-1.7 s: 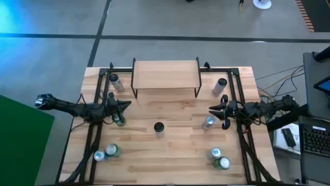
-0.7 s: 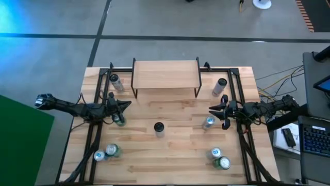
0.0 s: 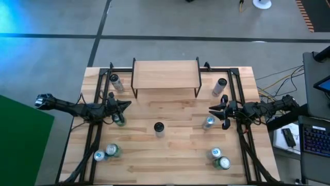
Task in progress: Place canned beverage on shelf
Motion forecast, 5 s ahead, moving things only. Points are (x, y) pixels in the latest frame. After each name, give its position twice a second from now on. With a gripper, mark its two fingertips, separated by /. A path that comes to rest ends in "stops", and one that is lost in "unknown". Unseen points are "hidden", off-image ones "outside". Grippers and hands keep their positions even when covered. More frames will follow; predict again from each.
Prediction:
robot's left gripper: (131, 102)/(131, 102) (131, 102)/(131, 102) (131, 102)/(131, 102) (131, 101)/(131, 102) (131, 101)/(131, 101) (127, 91)/(127, 91) (115, 78)/(122, 82) (111, 75)/(122, 79) (117, 95)/(125, 100) (118, 107)/(127, 113) (112, 112)/(123, 120)
robot's right gripper: (207, 113)/(207, 110) (207, 113)/(207, 110) (207, 113)/(207, 110) (207, 111)/(208, 109) (207, 109)/(208, 105) (208, 101)/(212, 95) (208, 95)/(214, 88) (208, 85)/(216, 79) (206, 82)/(215, 75) (202, 84)/(211, 77) (197, 86)/(205, 78)

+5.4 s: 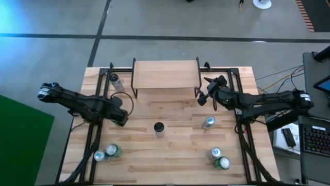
green soda can: (119, 119) hidden hidden (128, 117) (135, 107) (145, 89) (146, 70) (139, 57) (141, 57) stops
robot's left gripper: (111, 110)/(122, 118) (110, 114)/(121, 120) (114, 115)/(122, 120) (118, 113)/(125, 119) (127, 104)/(134, 113) (138, 81)/(144, 91) (141, 62)/(145, 72) (134, 54)/(139, 64) (137, 52)/(141, 61) (139, 49)/(143, 59) (138, 48)/(142, 58)

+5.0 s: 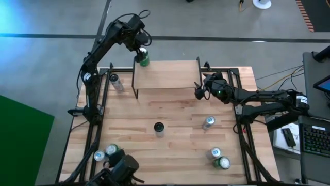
green soda can: (114, 150) (114, 150) (114, 150) (114, 150) (114, 150) (114, 150) (114, 150) (114, 150) hidden hidden (124, 149)
robot's left gripper: (138, 48)/(142, 58) (131, 48)/(139, 57) (137, 57)/(144, 68) (136, 80)/(143, 91) (137, 100)/(144, 109) (135, 123)/(138, 134) (127, 137)/(130, 149) (117, 139)/(120, 152) (111, 145)/(115, 157) (112, 143)/(116, 155) (117, 142)/(123, 153)
robot's right gripper: (194, 81)/(202, 74) (194, 81)/(202, 74) (193, 82)/(201, 75) (198, 87)/(205, 78) (198, 98)/(202, 89) (196, 98)/(199, 89) (196, 98)/(199, 88) (194, 99)/(197, 90) stops

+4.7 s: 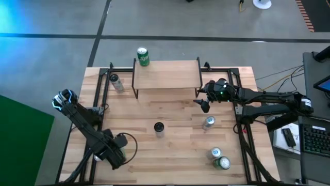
green soda can: (118, 151) (128, 148) (136, 143) (143, 138) (149, 134) (149, 134) (145, 135) (137, 134) (141, 127) (144, 122) (146, 117)
robot's left gripper: (112, 144)/(118, 155) (118, 140)/(128, 149) (129, 136)/(140, 138) (136, 136)/(147, 138) (140, 130)/(151, 132) (142, 129)/(153, 130) (138, 129)/(148, 132) (135, 126)/(144, 129) (140, 117)/(148, 123) (143, 106)/(153, 113) (147, 104)/(156, 111)
robot's right gripper: (193, 100)/(197, 91) (193, 100)/(196, 91) (193, 100)/(197, 92) (193, 101)/(197, 92) (194, 101)/(197, 93) (194, 102)/(198, 93) (194, 102)/(198, 93) (194, 101)/(197, 93) (190, 107)/(190, 97) (188, 117)/(186, 106) (171, 120)/(167, 108)

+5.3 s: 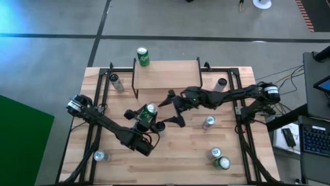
green soda can: (147, 114) (149, 111) (151, 108) (153, 105) (156, 103) (157, 103) (162, 106) (167, 113) (170, 119) stops
robot's left gripper: (147, 104)/(157, 111) (150, 103)/(160, 110) (152, 96)/(162, 104) (153, 95)/(163, 102) (153, 93)/(164, 100) (154, 92)/(165, 99) (153, 95)/(165, 107) (152, 104)/(160, 116) (161, 115)/(166, 130) (164, 113)/(168, 128) (165, 110)/(166, 125)
robot's right gripper: (162, 120)/(158, 107) (164, 119)/(159, 105) (163, 102)/(163, 91) (162, 104)/(162, 93) (158, 108)/(158, 97) (157, 107)/(157, 99) (165, 108)/(162, 98) (171, 118)/(166, 109) (175, 124)/(167, 115) (176, 125)/(169, 116) (173, 124)/(166, 115)

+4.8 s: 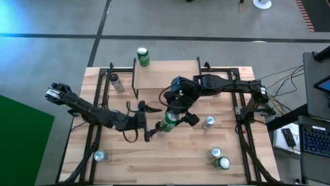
green soda can: (170, 121) (170, 121) (170, 120) (170, 119) (167, 115) (152, 96) (140, 79) (144, 73) (148, 72) (145, 72) (143, 71)
robot's left gripper: (162, 110)/(165, 125) (171, 111)/(172, 126) (177, 115)/(177, 126) (175, 112)/(176, 125) (175, 112)/(176, 124) (161, 96)/(167, 106) (140, 72)/(147, 79) (146, 68)/(153, 75) (147, 67)/(155, 74) (139, 63)/(147, 71) (132, 67)/(141, 75)
robot's right gripper: (175, 124)/(167, 115) (173, 124)/(165, 115) (174, 123)/(166, 114) (175, 123)/(168, 114) (176, 123)/(168, 113) (169, 107)/(168, 93) (168, 105)/(169, 92) (175, 98)/(176, 85) (182, 93)/(184, 81) (175, 92)/(178, 81) (170, 94)/(172, 83)

